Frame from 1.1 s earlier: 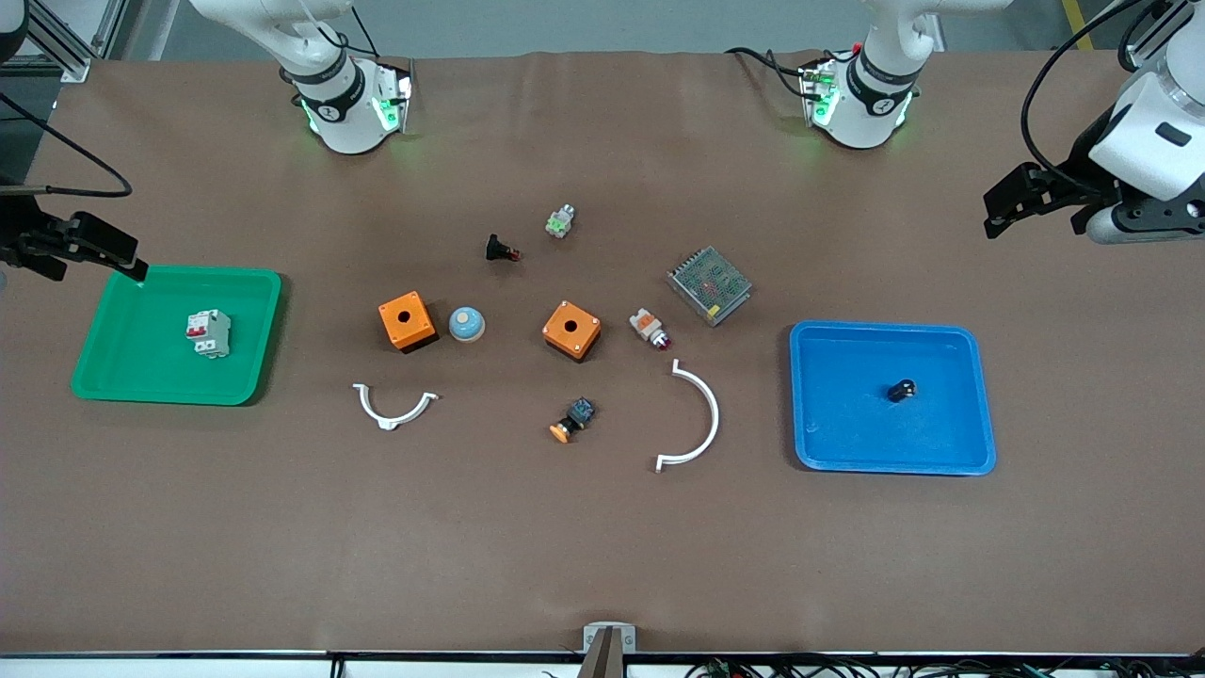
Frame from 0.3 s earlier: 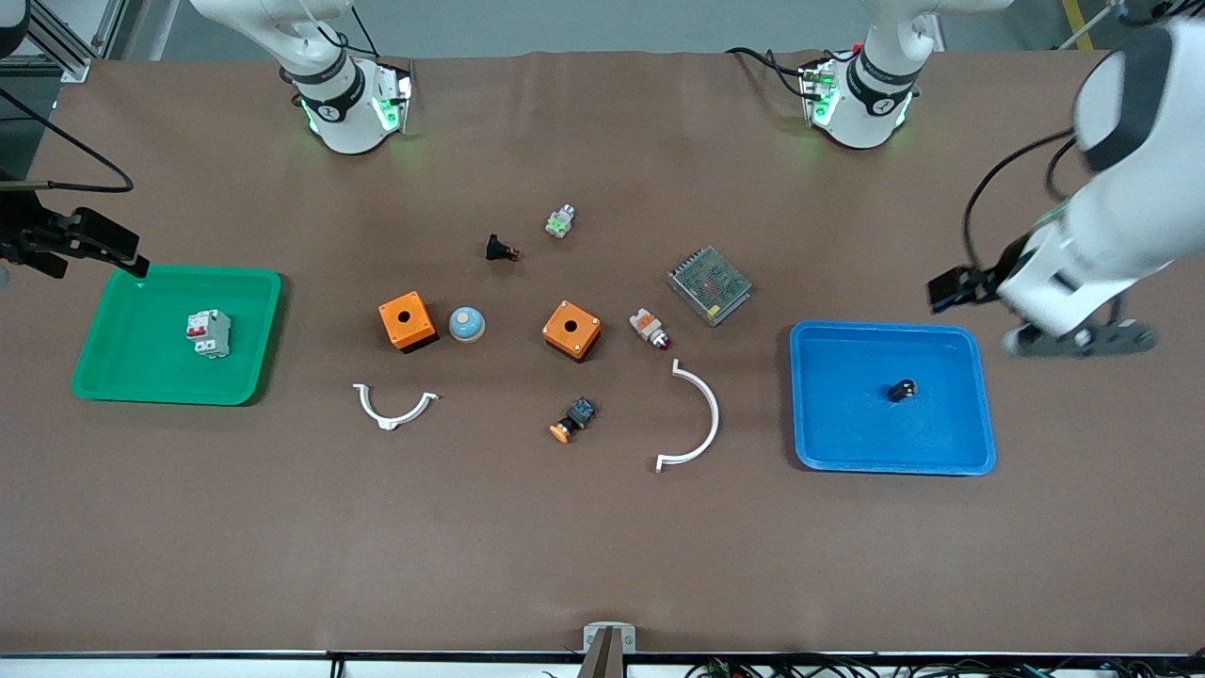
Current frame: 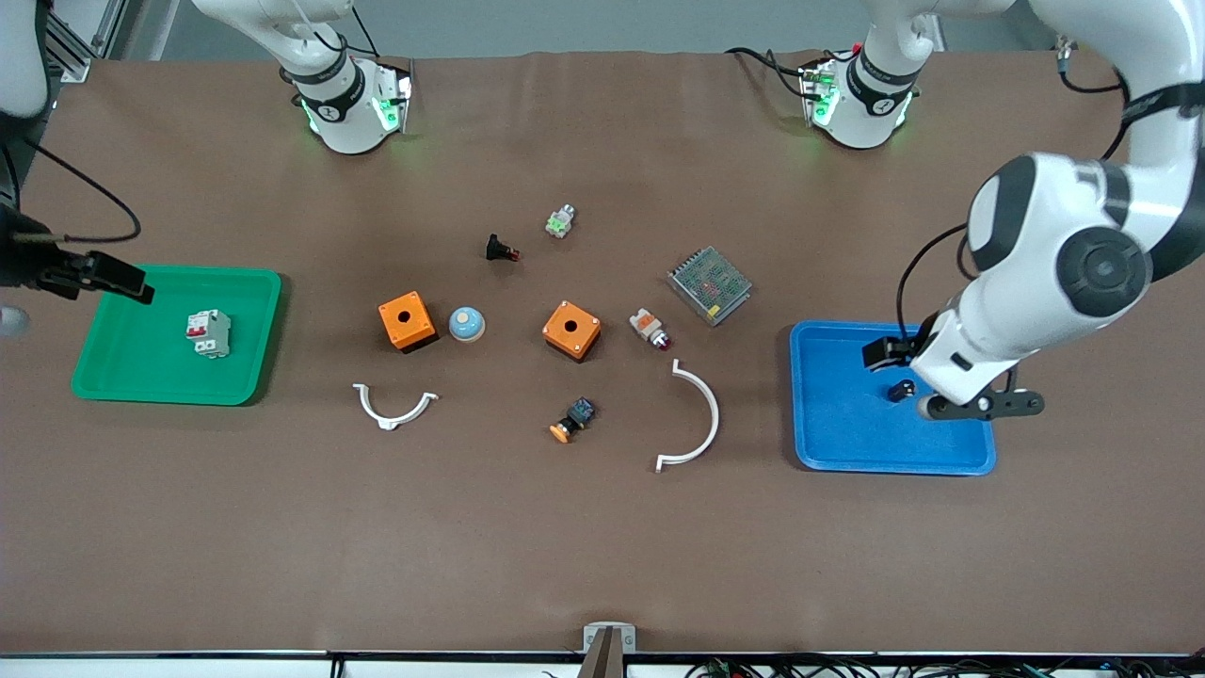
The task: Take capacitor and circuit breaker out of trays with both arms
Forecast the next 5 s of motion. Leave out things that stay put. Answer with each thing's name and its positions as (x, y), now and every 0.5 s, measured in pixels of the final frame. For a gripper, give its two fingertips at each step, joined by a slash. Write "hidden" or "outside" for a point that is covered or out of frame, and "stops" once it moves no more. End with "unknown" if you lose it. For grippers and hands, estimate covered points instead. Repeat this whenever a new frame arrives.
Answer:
white and red circuit breaker: (209, 333) (209, 333) (209, 333) (209, 333) (209, 333) (209, 333) (186, 345) (247, 386) (320, 399) (392, 409) (465, 418)
robot's left gripper: (874, 365)/(937, 361) (873, 388)/(923, 381) (867, 392)/(909, 385) (878, 392)/(919, 383) (880, 389)/(911, 382) (886, 389)/(894, 387) (880, 403)/(880, 403) (878, 405)/(890, 403) (878, 411)/(913, 404) (891, 412)/(923, 406) (889, 412)/(913, 408)
robot's right gripper: (80, 292)/(149, 296) (119, 309)/(178, 312) (134, 330)/(185, 331) (164, 335)/(212, 332) (176, 339)/(223, 332) (191, 330)/(223, 324) (177, 331)/(198, 327) (221, 380)/(244, 372) (380, 391)/(403, 388) (448, 393)/(470, 391) (463, 405)/(486, 402)

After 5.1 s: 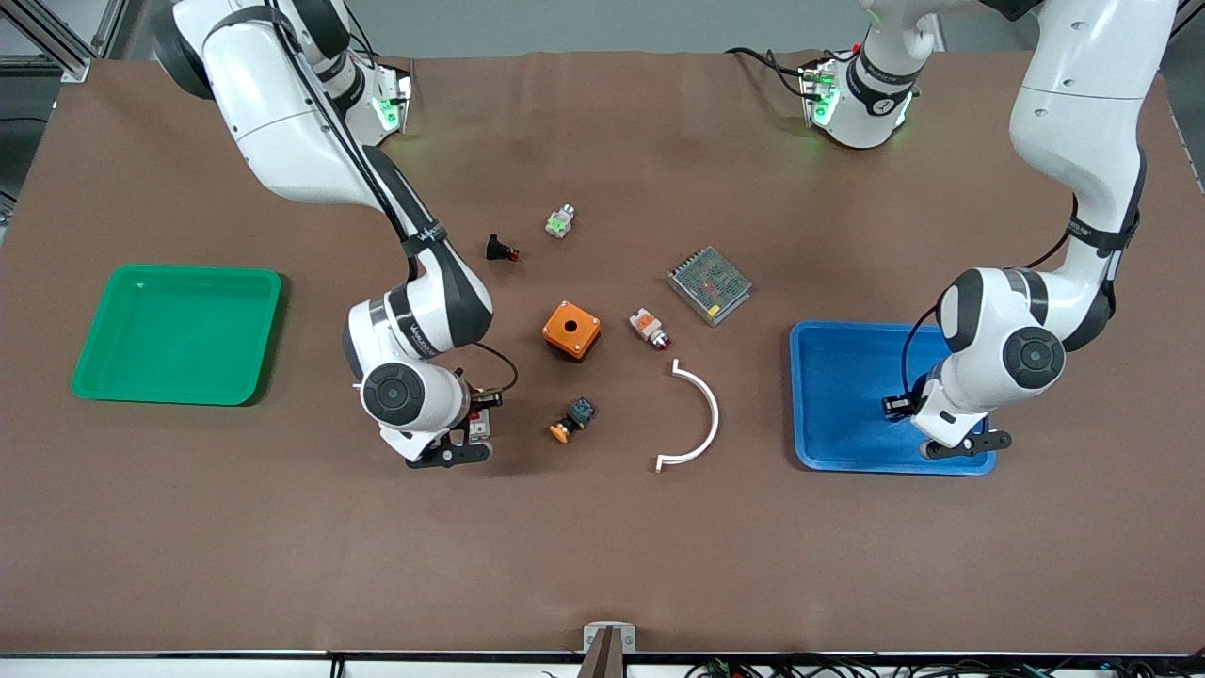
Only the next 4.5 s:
small black capacitor: (898, 409) (873, 409) (814, 407) (698, 403) (652, 410) (663, 412) stops
robot's left gripper: (889, 412)/(912, 408) (893, 419)/(911, 417) (810, 410)/(828, 405) (688, 408)/(706, 402) (657, 416)/(676, 410) (684, 435)/(734, 417) (880, 399)/(949, 388) (1027, 305)/(1105, 303) (1019, 244)/(1098, 241) (1013, 242)/(1091, 239)
robot's right gripper: (459, 405)/(487, 402) (422, 424)/(477, 420) (250, 398)/(315, 407) (96, 328)/(169, 328) (61, 300)/(138, 299) (63, 306)/(139, 306) (68, 290)/(141, 289) (80, 281)/(153, 279) (66, 277)/(139, 276) (64, 275)/(137, 275)

